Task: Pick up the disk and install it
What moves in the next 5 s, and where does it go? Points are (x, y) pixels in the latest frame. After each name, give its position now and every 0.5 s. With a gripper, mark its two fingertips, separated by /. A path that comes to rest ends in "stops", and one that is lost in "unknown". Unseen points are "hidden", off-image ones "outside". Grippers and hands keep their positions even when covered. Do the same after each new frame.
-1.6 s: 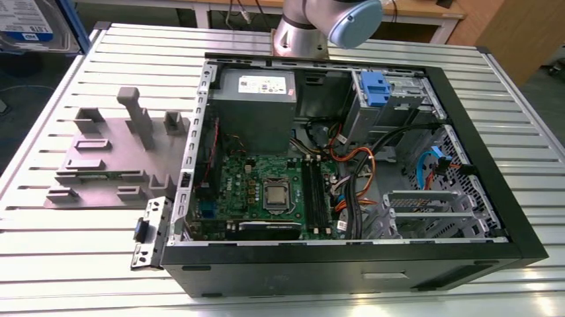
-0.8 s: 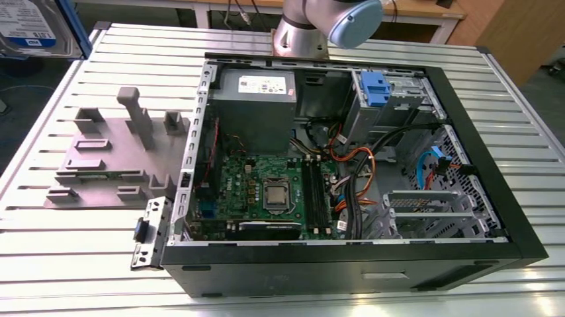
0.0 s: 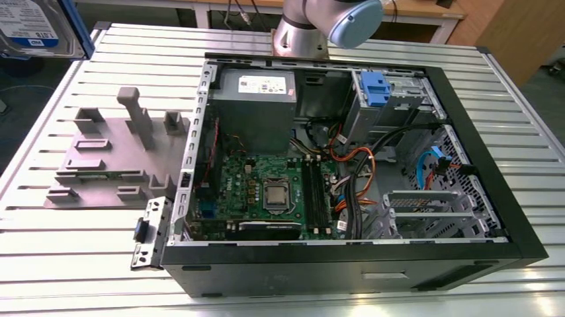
hard disk in blue caddy: (29, 9) (29, 9) (30, 10) (32, 10) (32, 11) (31, 13) (33, 14) (37, 15) (43, 16) (46, 16) (48, 17)

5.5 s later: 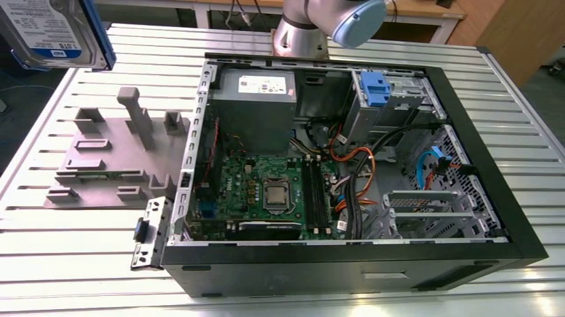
hard disk in blue caddy: (49, 17) (49, 17) (49, 18) (54, 18) (61, 18) (67, 18) (69, 18) (71, 18) (72, 18) stops

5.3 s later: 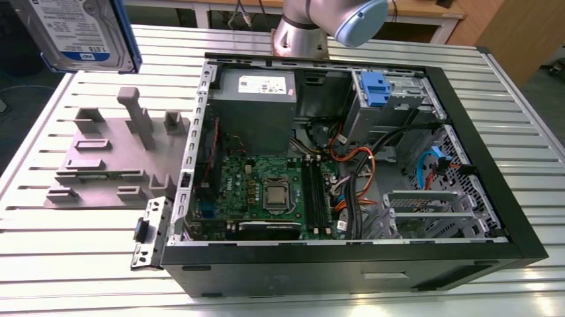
hard disk in blue caddy: (77, 18) (78, 18) (79, 18) (80, 18) (86, 19) (90, 19) (91, 20) (90, 21) (90, 23) (92, 25) (95, 28)

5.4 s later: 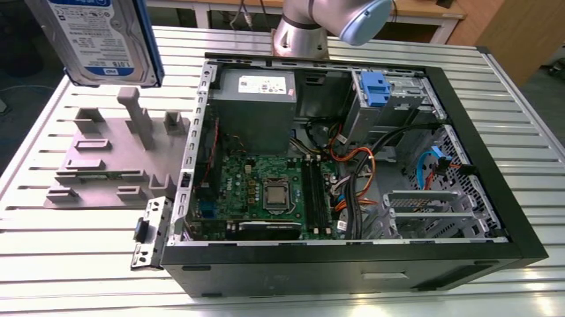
hard disk in blue caddy: (96, 30) (98, 34) (108, 36) (119, 38) (129, 40) (139, 41) (143, 43) (144, 47) (147, 50) (161, 52) (173, 53)
gripper: outside outside/(51, 1) outside/(64, 5) outside/(77, 7) outside/(90, 8) outside/(102, 10) outside/(107, 12) (113, 5)/(106, 19) (118, 9)/(111, 23) (135, 11)/(129, 25) (149, 12)/(144, 26)

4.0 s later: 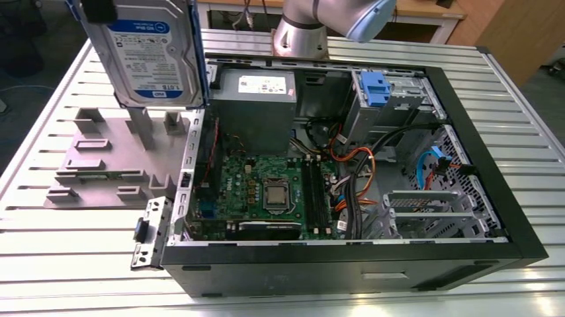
hard disk in blue caddy: (147, 50) (161, 52) (173, 53) (183, 54) (183, 55) (186, 58) (201, 59) (217, 60) (234, 62) (254, 63) (270, 63)
gripper: (118, 9)/(111, 23) (135, 11)/(129, 25) (149, 12)/(144, 26) (158, 13)/(153, 27) (159, 14)/(154, 28) (158, 19)/(153, 33) (169, 22)/(164, 36) (189, 23)/(186, 38) (211, 25)/(209, 39) (231, 26)/(230, 41) (247, 28)/(247, 42)

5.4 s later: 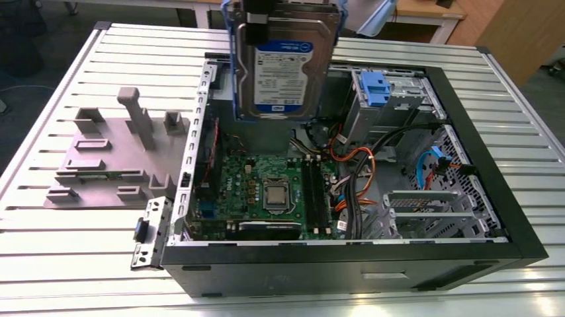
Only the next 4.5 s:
hard disk in blue caddy: (282, 64) (300, 65) (311, 65) (313, 66) (314, 67) stops
gripper: (261, 29)/(262, 43) (281, 30)/(283, 45) (288, 31)/(290, 45) (289, 31)/(291, 45) (291, 32)/(293, 46) (291, 34)/(294, 48) stops

